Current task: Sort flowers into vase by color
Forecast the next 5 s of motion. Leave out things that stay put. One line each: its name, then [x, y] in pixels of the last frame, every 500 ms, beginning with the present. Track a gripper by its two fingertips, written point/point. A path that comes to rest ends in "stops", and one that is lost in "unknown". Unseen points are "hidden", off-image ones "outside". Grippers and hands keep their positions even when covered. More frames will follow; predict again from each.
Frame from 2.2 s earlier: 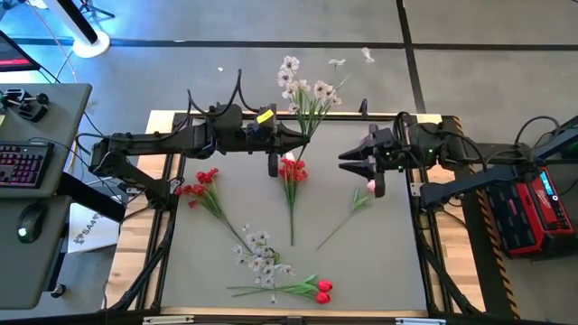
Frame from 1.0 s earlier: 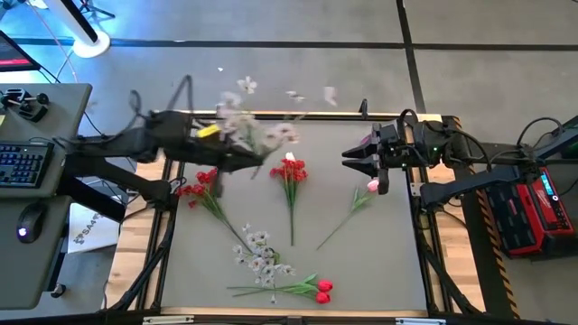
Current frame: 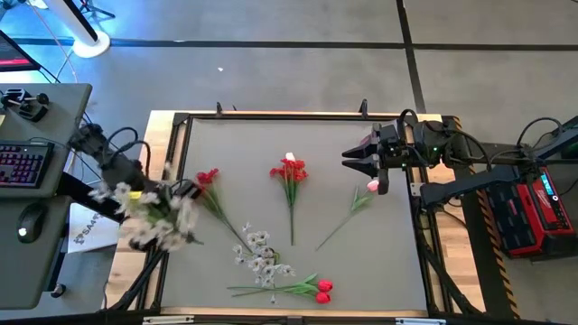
large white blossom bunch: [154, 215] [163, 218] [183, 198] [212, 190] [231, 189] [239, 198] [246, 208] [254, 225] [262, 245] [267, 249] [267, 248]
robot's left gripper: [192, 241]/[192, 241] [198, 237]/[198, 237] [215, 227]/[215, 227] [237, 215]/[237, 215] [256, 226]/[256, 226] [263, 232]/[263, 232] [265, 236]/[265, 236] [266, 246]/[266, 247] [269, 246]/[265, 255] [270, 244]/[263, 256] [265, 232]/[257, 245]

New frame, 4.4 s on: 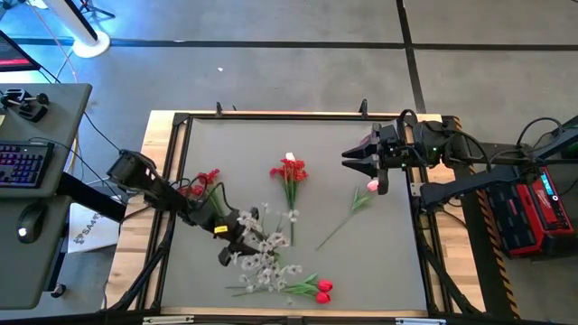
robot's left gripper: [270, 244]/[263, 255] [268, 237]/[259, 250] [253, 223]/[246, 236] [248, 220]/[243, 234] [246, 216]/[244, 230] [235, 206]/[240, 216] [229, 230]/[231, 240] [222, 246]/[222, 256] [213, 261]/[210, 273] [235, 278]/[231, 288] [250, 277]/[247, 286]
robot's right gripper: [342, 163]/[342, 156] [342, 163]/[342, 156] [342, 163]/[342, 156] [342, 163]/[342, 156] [342, 163]/[342, 156] [342, 155]/[342, 148] [334, 171]/[335, 166] [334, 215]/[338, 213] [319, 259]/[325, 260] [309, 279]/[315, 280] [330, 277]/[336, 277]

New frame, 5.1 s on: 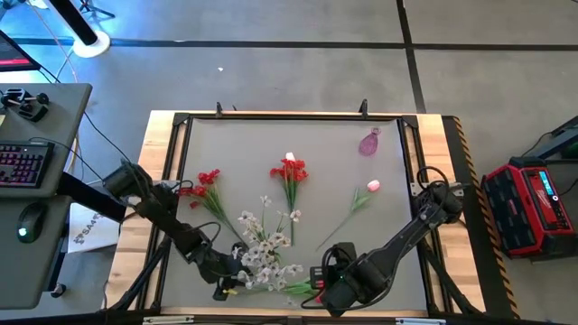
red tulip: [289, 292] [289, 292] [289, 292] [288, 292] [287, 298] [278, 310] [257, 318] [228, 321] [245, 267] [276, 211] [289, 196]
robot's left gripper: [252, 277]/[249, 286] [254, 281]/[251, 290] [252, 283]/[249, 290] [254, 284]/[251, 291] [253, 289]/[253, 290] [250, 295]/[250, 295] [241, 300]/[241, 300] [225, 321]/[225, 321] [221, 260]/[221, 260] [238, 224]/[238, 224] [245, 215]/[245, 215]
robot's right gripper: [330, 277]/[337, 277] [333, 275]/[340, 275] [335, 276]/[342, 275] [335, 276]/[341, 276] [334, 278]/[340, 277] [336, 275]/[343, 274] [334, 258]/[340, 256] [320, 299]/[324, 294] [302, 260]/[305, 253] [268, 216]/[272, 205] [266, 205]/[272, 186]

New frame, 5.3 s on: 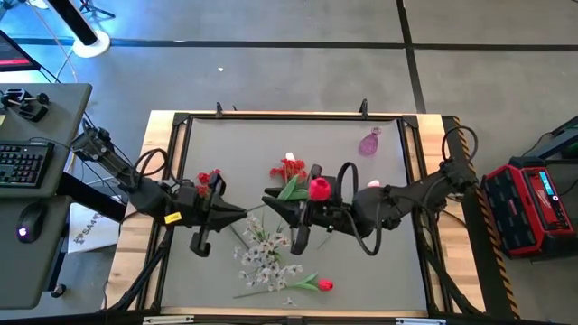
red tulip: [291, 195] [286, 192] [281, 188] [279, 187] [279, 185] [283, 179] [289, 172] [288, 170] [289, 172] [268, 166] [246, 160]
robot's left gripper: [247, 213]/[247, 213] [250, 211]/[247, 224] [257, 208]/[252, 224] [268, 198]/[264, 210] [277, 199]/[272, 209] [271, 196]/[265, 205] [277, 181]/[273, 190] [286, 191]/[282, 199] [284, 191]/[283, 195] [283, 190]/[283, 190] [259, 169]/[259, 169]
robot's right gripper: [264, 196]/[266, 191] [264, 200]/[264, 200] [257, 202]/[257, 202] [258, 203]/[258, 203] [260, 202]/[260, 202] [269, 188]/[269, 188] [273, 186]/[273, 186] [273, 182]/[273, 182] [275, 187]/[275, 187] [280, 189]/[276, 181] [327, 157]/[329, 147]

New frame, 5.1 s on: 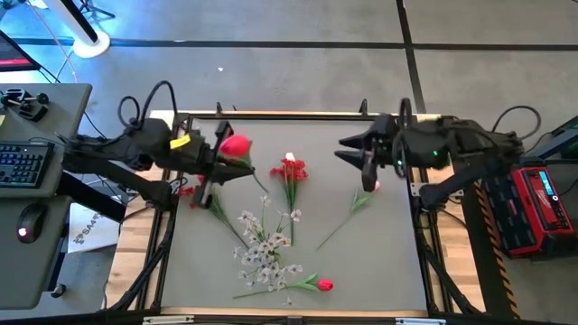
red tulip: [242, 159] [238, 165] [239, 160] [239, 185] [183, 195] [172, 230] [187, 240] [204, 248] [219, 256] [224, 255] [226, 253]
robot's left gripper: [255, 171]/[255, 171] [253, 173]/[253, 173] [254, 168]/[254, 168] [251, 186]/[251, 186] [204, 196]/[204, 196] [192, 237]/[192, 237] [211, 241]/[211, 241] [225, 249]/[225, 249] [241, 257]/[241, 257] [246, 258]/[246, 258] [244, 252]/[244, 252]
robot's right gripper: [336, 154]/[339, 144] [360, 158]/[360, 154] [381, 146]/[381, 142] stops

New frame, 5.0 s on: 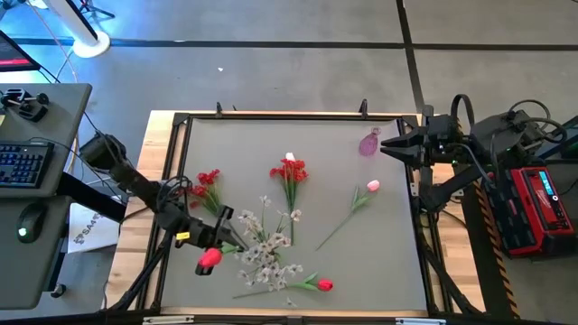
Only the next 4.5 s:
red tulip: [226, 253] [229, 247] [227, 244] [236, 244] [244, 245] [248, 247] [239, 247] [234, 247] stops
robot's left gripper: [244, 252]/[244, 252] [247, 249]/[247, 249] [249, 249]/[248, 249] [252, 249]/[252, 250] [260, 251]/[259, 251] [262, 253]/[261, 255] [262, 250]/[255, 263] [249, 249]/[240, 264] [229, 241]/[221, 255] [233, 253]/[230, 263]

